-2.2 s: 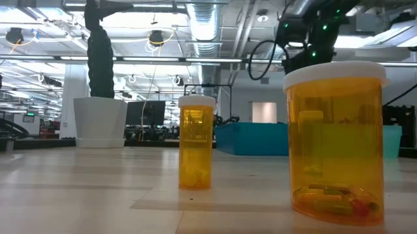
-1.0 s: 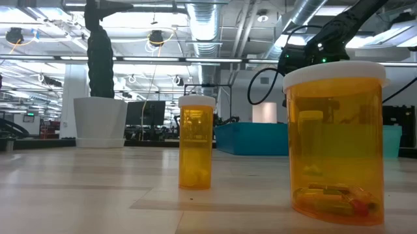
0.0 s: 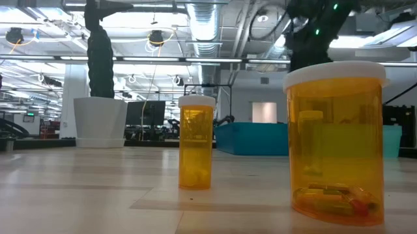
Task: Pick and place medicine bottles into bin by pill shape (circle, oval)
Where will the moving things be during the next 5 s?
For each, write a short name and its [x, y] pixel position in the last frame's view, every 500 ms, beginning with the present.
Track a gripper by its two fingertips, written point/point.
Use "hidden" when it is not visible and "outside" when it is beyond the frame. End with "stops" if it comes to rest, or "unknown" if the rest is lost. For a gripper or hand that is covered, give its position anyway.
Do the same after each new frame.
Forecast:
wide amber pill bottle: [336, 142] [336, 142] [336, 142] [336, 142] [336, 142] [332, 133] [324, 111] [311, 60] [309, 48] [324, 95] [326, 117]
robot's left gripper: [134, 7]/outside [134, 7]/outside [134, 10]/outside [134, 13]/outside [134, 14]/outside [134, 15]/outside stops
robot's right gripper: [287, 83]/[297, 86] [275, 33]/[274, 51] outside/[265, 11] outside/[273, 37] [396, 94]/[279, 128] [365, 100]/[285, 124] [351, 72]/[295, 101] outside/[293, 20] [306, 39]/[303, 47] [317, 94]/[326, 95] [313, 112]/[325, 112]

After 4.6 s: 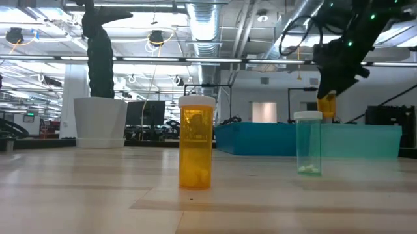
wide amber pill bottle: [326, 105] [326, 120] [330, 133] [331, 137] stops
robot's left gripper: [133, 16]/outside [133, 18]/outside [133, 18]/outside [133, 18]/outside [133, 19]/outside [132, 20]/outside [133, 20]/outside [133, 19]/outside [133, 20]/outside [132, 23]/outside [131, 25]/outside
robot's right gripper: [318, 98]/[328, 99] [314, 116]/[326, 116] [317, 128]/[330, 128] [319, 135]/[331, 135] [315, 136]/[331, 136] [314, 126]/[331, 127] [297, 77]/[308, 85] [352, 33]/[345, 60] outside/[416, 77] outside outside

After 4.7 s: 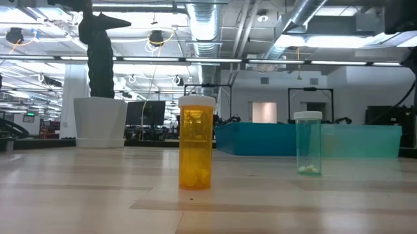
pink pill bottle: hidden hidden hidden hidden [339, 82] [309, 86] [286, 107] hidden hidden hidden hidden
robot's right gripper: outside outside outside outside [406, 88]/[394, 94] [291, 72]/[292, 73] [282, 96]/[285, 97] [278, 127]/[280, 126] [277, 136]/[280, 135] [271, 130]/[277, 129] [262, 80]/[266, 85]

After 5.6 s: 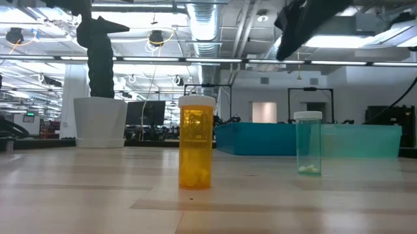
green pill bottle: [309, 143] [309, 143] [309, 143] [309, 143] [306, 131] [280, 87] [265, 86] hidden hidden hidden hidden
robot's right gripper: [297, 40]/[279, 59] [313, 97]/[285, 106] [313, 120]/[288, 122] [311, 125]/[291, 126] [306, 123]/[295, 123] [276, 54]/[271, 60] [262, 73]/[264, 75] [262, 116]/[265, 116] [259, 126]/[263, 125] stops

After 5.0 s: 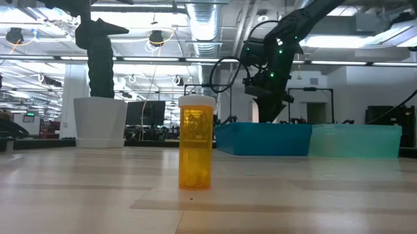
robot's right gripper: [260, 126]/[265, 126] [262, 129]/[267, 128] [262, 131]/[267, 130] [261, 131]/[267, 130] [260, 128]/[269, 127] [279, 85]/[287, 88] [329, 80]/[328, 92] outside/[383, 60] outside outside outside

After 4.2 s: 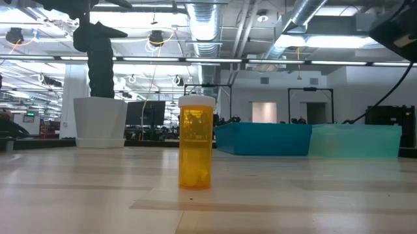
pale yellow pill bottle: hidden hidden hidden hidden hidden [323, 59] [267, 70] [242, 111] hidden hidden hidden
robot's right gripper: outside outside outside outside outside [387, 39]/[360, 51] [258, 54]/[259, 56] [240, 107]/[243, 107] [237, 118]/[240, 117] [236, 131]/[240, 130] [236, 130]/[240, 130]

